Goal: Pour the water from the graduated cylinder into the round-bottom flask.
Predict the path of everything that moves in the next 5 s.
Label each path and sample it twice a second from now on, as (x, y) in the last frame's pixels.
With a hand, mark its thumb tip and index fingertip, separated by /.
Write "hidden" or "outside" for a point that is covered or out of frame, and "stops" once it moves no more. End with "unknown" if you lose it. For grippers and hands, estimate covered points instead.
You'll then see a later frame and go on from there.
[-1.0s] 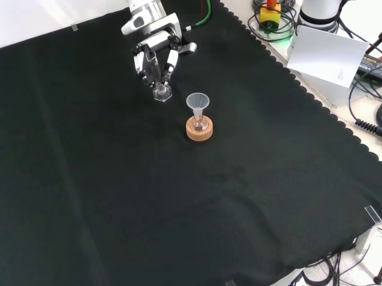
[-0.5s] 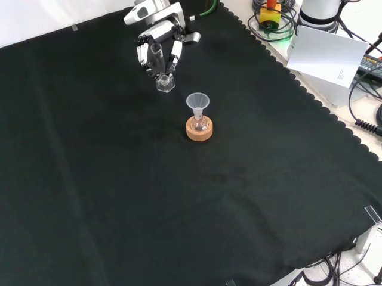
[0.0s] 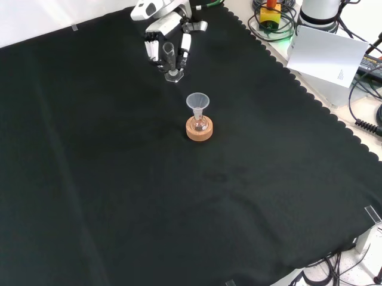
clear graduated cylinder: (171, 62) (179, 62) (186, 62) (190, 62) (193, 58) (194, 58) (196, 61) (194, 64) (195, 66) (196, 68) (196, 70)
white and black robot hand: (181, 66)/(165, 68) (189, 68)/(173, 70) (197, 70)/(181, 73) (202, 70)/(186, 75) (203, 64)/(188, 71) (204, 64)/(190, 71) (206, 67)/(191, 75) (204, 69)/(189, 78) (203, 71)/(189, 80) (204, 72)/(190, 81) (205, 73)/(191, 82)

